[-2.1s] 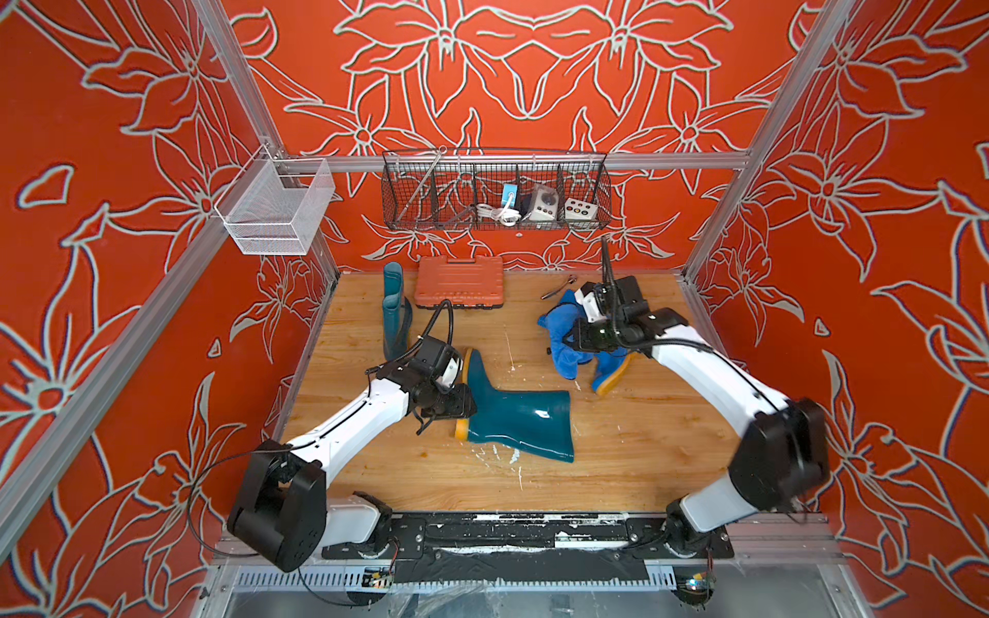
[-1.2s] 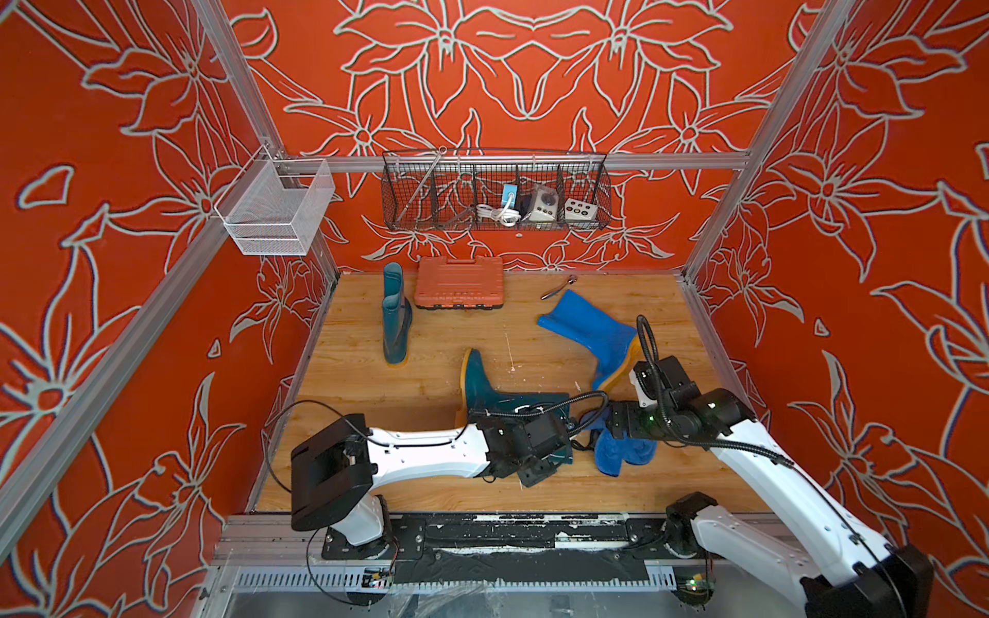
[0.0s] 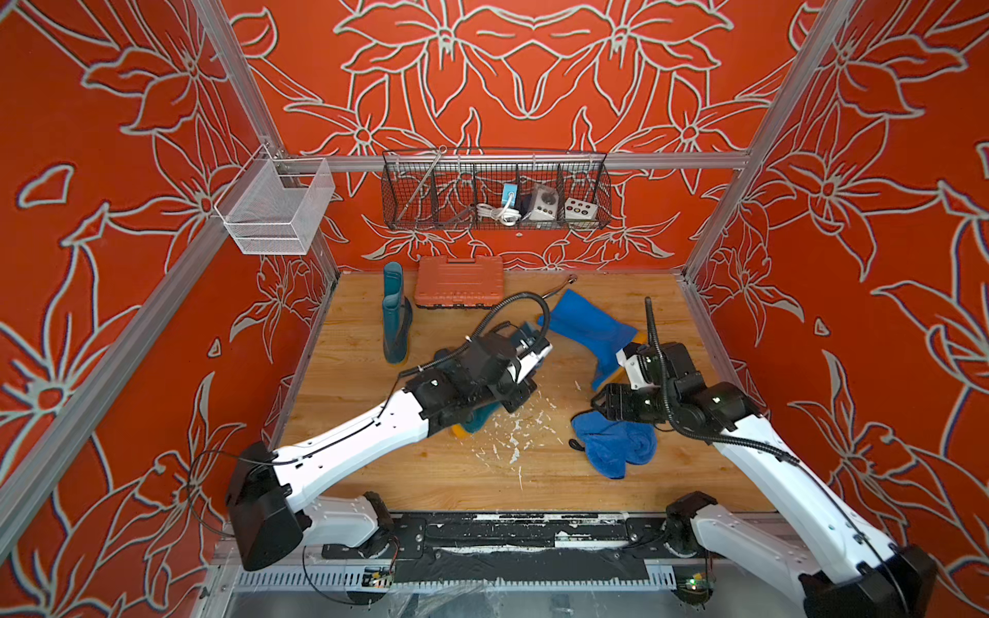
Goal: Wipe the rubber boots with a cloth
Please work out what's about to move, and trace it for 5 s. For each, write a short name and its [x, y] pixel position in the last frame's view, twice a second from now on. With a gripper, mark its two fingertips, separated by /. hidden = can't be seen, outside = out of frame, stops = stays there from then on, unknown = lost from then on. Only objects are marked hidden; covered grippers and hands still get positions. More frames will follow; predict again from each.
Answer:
teal rubber boot: [485, 386] [479, 373] [472, 347] [471, 321] [468, 321] stops
blue rubber boot with yellow sole: [593, 335] [593, 335] [593, 335] [593, 335] [593, 335] [593, 335] [585, 346] [576, 357] [601, 345] [589, 399] [582, 413]
robot's left gripper: [534, 373]/[535, 374] [510, 327]/[511, 327] [504, 300]/[505, 301] [492, 289]/[493, 290] [466, 306]/[482, 312] [451, 300]/[474, 308] [443, 306]/[467, 315] [442, 331]/[465, 346] [497, 364]/[514, 397] [580, 416]/[586, 455] [570, 398]/[574, 412]
robot's right gripper: [592, 403]/[617, 406] [531, 404]/[547, 402] [491, 376]/[502, 374] [471, 361]/[479, 359] [481, 378]/[494, 373] [548, 350]/[576, 345] [603, 364]/[639, 365] [621, 372]/[626, 372] [653, 365]/[659, 365] [636, 411]/[641, 410] [619, 428]/[624, 428]

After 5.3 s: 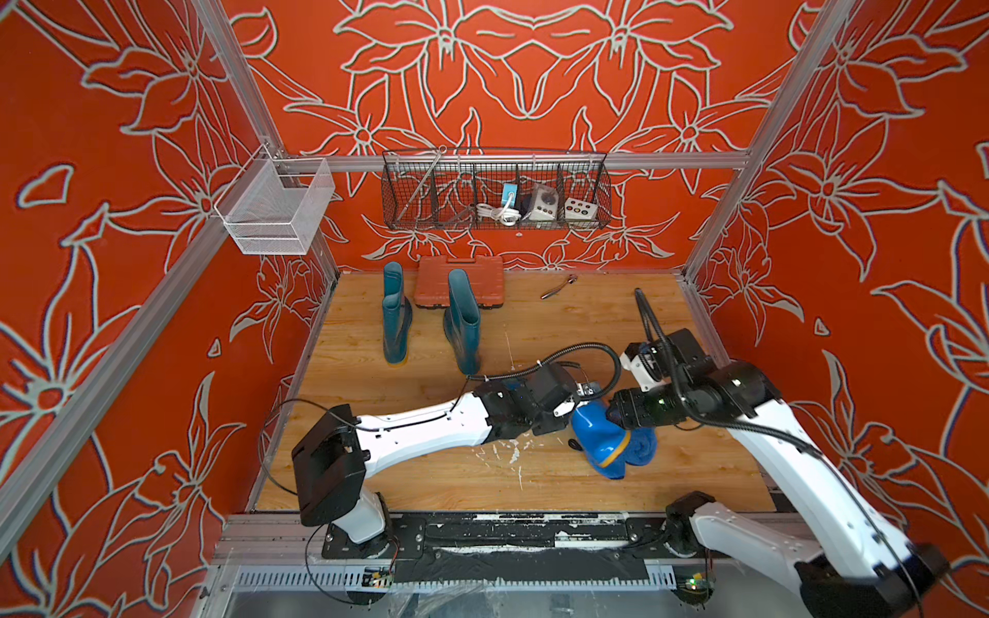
blue rubber boot with yellow sole: [578, 420] [529, 402] [527, 404] [529, 418] [503, 425] [492, 455] [490, 472] [511, 451] [535, 425] stops
blue cloth: [613, 439] [613, 439] [613, 439] [613, 439] [613, 439] [613, 439] [613, 439] [617, 439] [622, 439] [620, 439] [564, 434]
robot's left gripper: [559, 398]/[560, 399] [533, 387]/[534, 388] [536, 394]/[537, 394] [547, 411]/[552, 411] [477, 394]/[497, 400] [445, 391]/[468, 396] [435, 407]/[459, 409] [435, 405]/[458, 405] [444, 414]/[466, 412] [453, 444]/[472, 436] [470, 453]/[480, 446]
robot's right gripper: [607, 416]/[635, 414] [612, 402]/[639, 392] [574, 415]/[601, 396] [568, 409]/[597, 396] [550, 422]/[579, 413] [526, 435]/[553, 422] [490, 436]/[506, 419] [549, 415]/[556, 414] [580, 397]/[618, 397] [610, 437]/[641, 444] [619, 397]/[623, 397]

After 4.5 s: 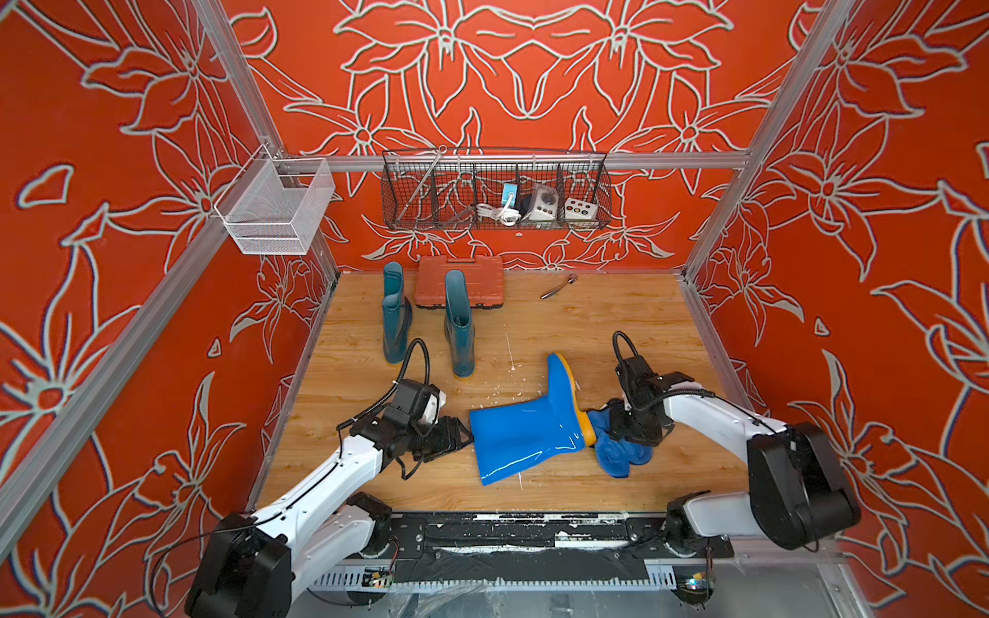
blue cloth: [620, 439] [560, 434] [501, 430] [522, 413] [497, 421] [504, 418] [502, 418] [508, 417] [517, 416] [542, 412] [537, 427]
robot's left gripper: [453, 447]/[472, 439] [471, 452]/[482, 445] [483, 443]/[484, 443] [486, 431]/[486, 430] [480, 426]/[480, 426] [479, 429]/[480, 429] stops
robot's right gripper: [612, 437]/[636, 442] [615, 395]/[619, 395] [500, 431]/[504, 430] [509, 415]/[513, 414] [539, 402]/[542, 402] [533, 408]/[536, 407] [488, 427]/[492, 425] [508, 416]/[511, 414] [540, 402]/[544, 401] [550, 412]/[553, 411] [510, 440]/[513, 438]

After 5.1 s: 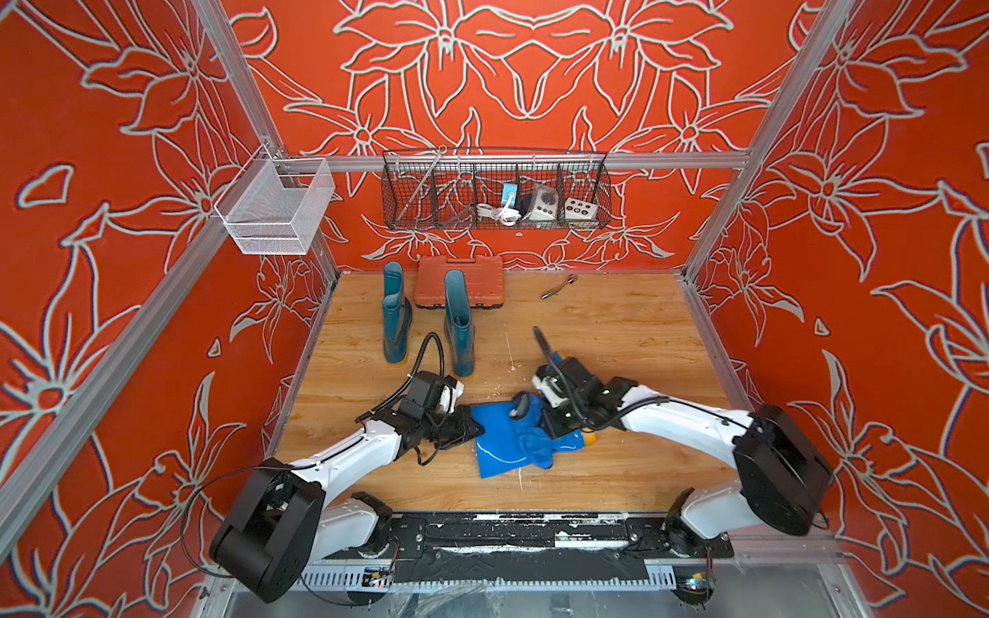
blue cloth: [535, 431] [507, 450] [541, 439] [562, 429] [535, 414] [528, 398] [524, 392] [543, 383] [554, 408] [559, 415] [558, 396]
robot's left gripper: [483, 432]/[483, 431] [484, 426]/[485, 426] [485, 424]/[485, 423] [482, 423]/[486, 420] [494, 435]/[503, 427] [501, 421]/[501, 420] [495, 416]/[496, 416] [490, 422]/[490, 422] stops
robot's right gripper: [536, 429]/[540, 428] [513, 450]/[516, 447] [501, 463]/[504, 459] [565, 429]/[568, 428] [516, 417]/[519, 415] [560, 373]/[564, 373] [559, 356]/[563, 355] [530, 420]/[534, 418] [558, 376]/[562, 375] [576, 435]/[580, 433] [560, 430]/[564, 428]

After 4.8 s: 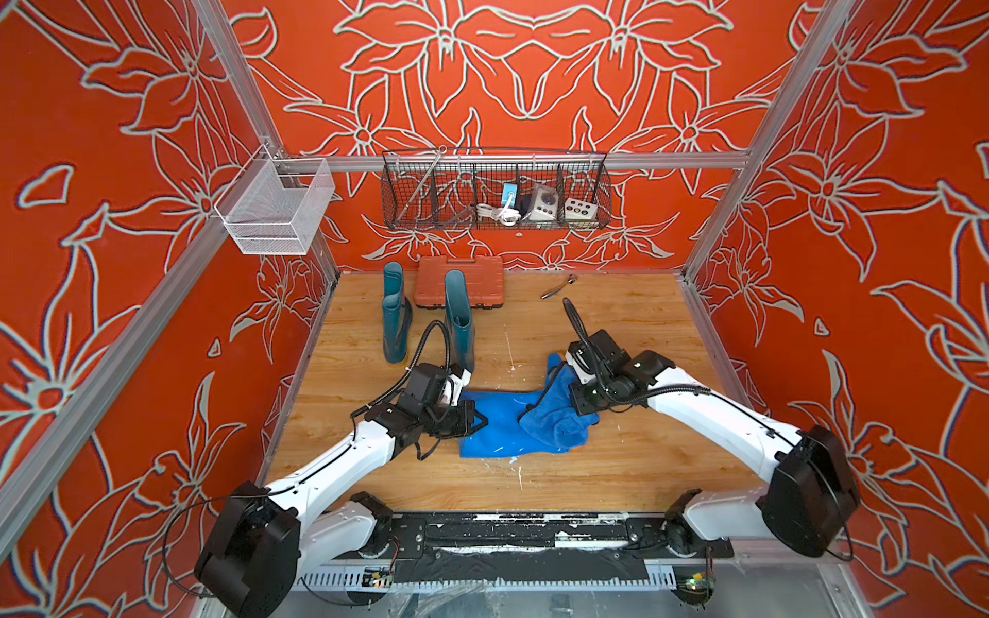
blue rubber boot with yellow sole: [524, 419] [524, 419] [519, 420] [471, 419] [487, 411] [503, 403] [519, 396] [543, 403] [568, 410] [587, 416] [586, 420]
blue cloth: [559, 405] [556, 383] [525, 395] [601, 354] [626, 360] [651, 366] [675, 372] [647, 382] [619, 392] [596, 400] [594, 398]
robot's left gripper: [486, 423]/[487, 422] [487, 425]/[488, 425] [486, 425]/[486, 425] [467, 411]/[468, 411] [542, 393]/[548, 394] [608, 385]/[633, 396] [523, 366]/[548, 377] [463, 422]/[482, 426] [575, 421]/[595, 432] [519, 421]/[542, 425] [539, 427]/[547, 427]
robot's right gripper: [572, 404]/[576, 403] [569, 376]/[572, 375] [525, 389]/[528, 387] [598, 353]/[601, 352] [610, 378]/[614, 377] [666, 378]/[671, 378] [683, 373]/[688, 373] [653, 375]/[658, 375] [690, 368]/[696, 368] [586, 400]/[590, 400] [606, 389]/[610, 389]

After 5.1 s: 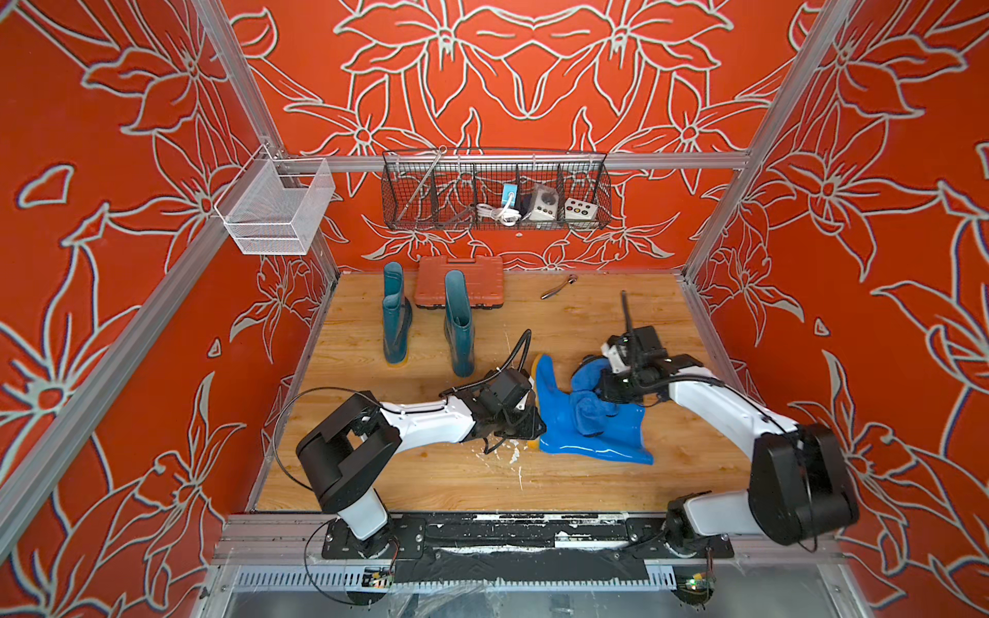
blue rubber boot with yellow sole: [586, 420] [549, 428] [551, 423] [553, 419] [555, 414] [555, 414] [553, 414] [550, 414] [553, 427] [552, 440] [549, 447]
blue cloth: [593, 397] [572, 396] [564, 403] [555, 410] [547, 417] [570, 419] [537, 439] [559, 439] [555, 418] [525, 403] [521, 388]
robot's left gripper: [535, 429]/[544, 429] [496, 442]/[506, 442] [505, 435]/[515, 435] [506, 436]/[515, 435] [504, 430]/[513, 428] [505, 431]/[513, 428] [505, 430]/[513, 427] [507, 431]/[515, 428] [504, 437]/[512, 436] [500, 443]/[508, 445] [496, 445]/[504, 447]
robot's right gripper: [593, 392]/[597, 393] [579, 391]/[583, 391] [553, 413]/[556, 413] [545, 426]/[548, 425] [561, 419]/[564, 418] [597, 421]/[601, 421] [561, 428]/[564, 427] [543, 461]/[547, 458] [544, 442]/[547, 441] [514, 376]/[517, 376] [511, 395]/[514, 394]

